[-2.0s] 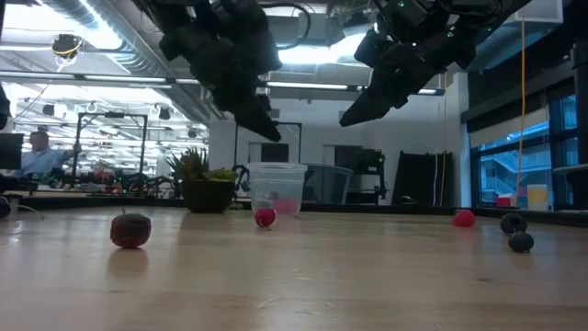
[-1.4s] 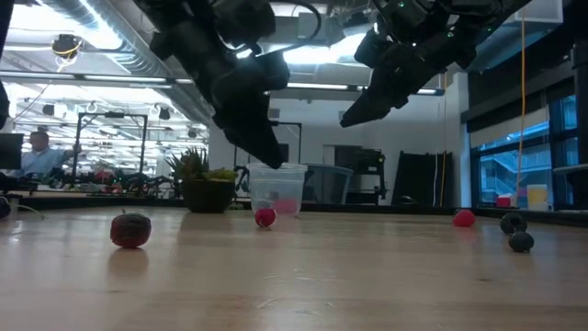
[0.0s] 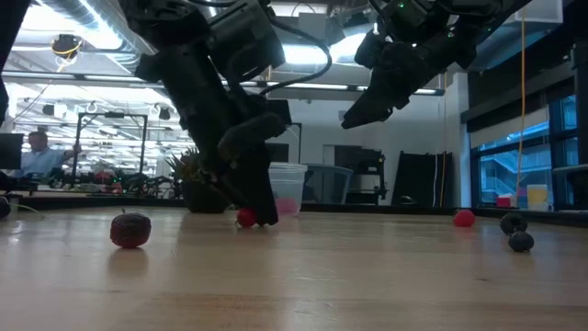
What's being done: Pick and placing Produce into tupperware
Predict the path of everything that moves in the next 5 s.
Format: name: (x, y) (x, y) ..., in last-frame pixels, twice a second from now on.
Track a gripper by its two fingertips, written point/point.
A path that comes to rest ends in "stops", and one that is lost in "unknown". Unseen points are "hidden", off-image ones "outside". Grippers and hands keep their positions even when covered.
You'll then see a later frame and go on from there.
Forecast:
red cherry: (247, 217) (246, 217) (245, 218) (245, 198) (255, 151) (276, 128) (275, 150) (274, 172) hidden hidden hidden
robot's left gripper: (264, 222)/(272, 222) (248, 227)/(256, 228) (232, 235)/(240, 236) (236, 225)/(237, 226) (266, 141)/(267, 140) (281, 149)/(282, 148) (280, 174)/(281, 174) (279, 174)/(283, 174) (288, 132)/(292, 127) (251, 121)/(252, 114) (233, 115)/(231, 107)
robot's right gripper: (347, 119)/(344, 127) (347, 120)/(344, 127) (347, 120)/(344, 127) (347, 120)/(344, 127) (343, 116)/(340, 123) (344, 116)/(341, 123) (344, 117)/(341, 123) (344, 116)/(341, 123) (387, 157)/(385, 163) (426, 177)/(429, 181) (449, 184)/(444, 186)

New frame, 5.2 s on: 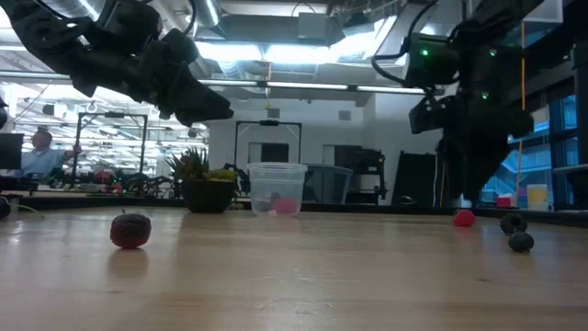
red raspberry: (464, 218) (464, 218) (464, 219) (440, 208) (331, 95) (301, 134) (284, 161) (287, 174) hidden hidden hidden
robot's right gripper: (468, 199)/(454, 199) (478, 228)/(464, 223) (469, 228)/(462, 226) (445, 214)/(442, 213) (327, 101)/(328, 104) (284, 158)/(285, 158) (284, 164)/(285, 164) (283, 177)/(284, 176) (283, 177)/(284, 177) (284, 166)/(287, 167) (349, 120)/(350, 127)

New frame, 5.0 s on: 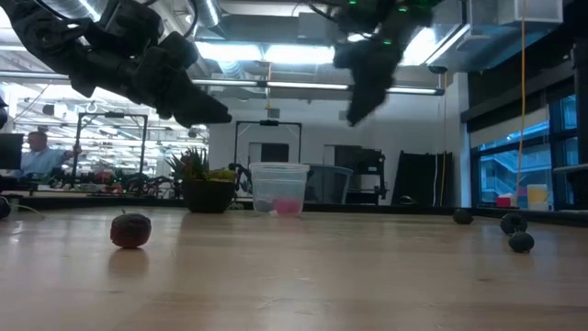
blackberry: (463, 217) (463, 217) (463, 217) (463, 217) (411, 159) (355, 96) (300, 109) (279, 160) (278, 174) hidden hidden
robot's right gripper: (349, 120)/(350, 127) (429, 184)/(429, 184) (459, 215)/(456, 211) (465, 225)/(462, 221) (463, 224)/(463, 222) (354, 116)/(355, 119) (292, 104)/(293, 105) (271, 165)/(272, 166) (275, 179)/(276, 180) (275, 179)/(276, 180) (305, 137)/(305, 140)

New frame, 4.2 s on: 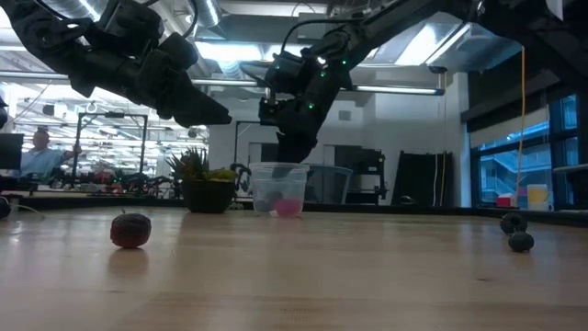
blackberry: (514, 224) (514, 224) (514, 224) (514, 224) (514, 224) (514, 224) (514, 224) (498, 215) (471, 200) (410, 185) (339, 171)
robot's right gripper: (275, 179)/(276, 180) (278, 170)/(279, 171) (330, 119)/(329, 122) (419, 142)/(418, 145) (480, 203)/(473, 208) (500, 208)/(479, 208) (530, 235)/(505, 230) (526, 243)/(511, 238) (510, 232)/(501, 230) (343, 107)/(342, 109) (283, 137)/(284, 137)

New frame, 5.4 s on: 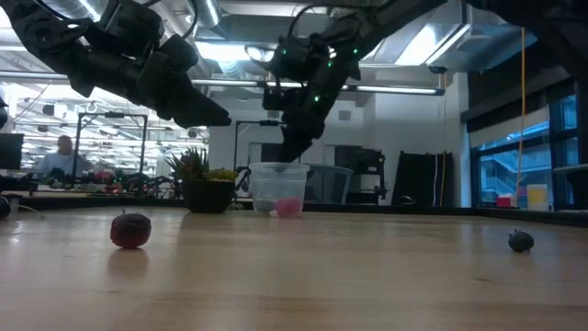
blackberry: (283, 160) (283, 170) (280, 181) (271, 198) stops
dark blueberry: (521, 242) (521, 242) (521, 242) (521, 242) (521, 242) (521, 242) (521, 242) (521, 242) (462, 222) (332, 119) (298, 114)
robot's right gripper: (278, 170)/(278, 170) (280, 182)/(281, 182) (279, 182)/(279, 181) (301, 153)/(299, 153) (411, 136)/(407, 141) (477, 177)/(460, 180) (531, 226)/(503, 222) (536, 261)/(515, 255) (473, 232)/(467, 229) (324, 116)/(324, 116) (291, 120)/(291, 121)

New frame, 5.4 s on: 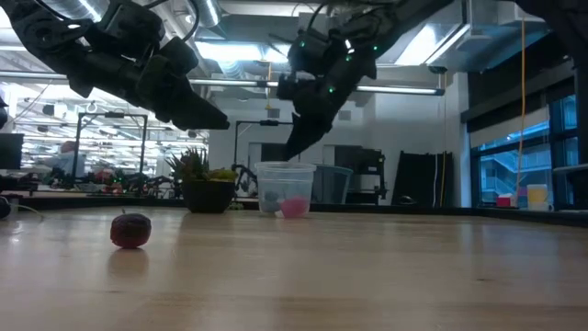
robot's right gripper: (284, 159)/(284, 159) (285, 166)/(285, 166) (285, 165)/(285, 166) (284, 165)/(285, 166) (284, 165)/(285, 166) (285, 166)/(285, 167) (293, 165)/(294, 167) (386, 130)/(379, 139) (506, 171)/(482, 181) outside/(575, 200) outside

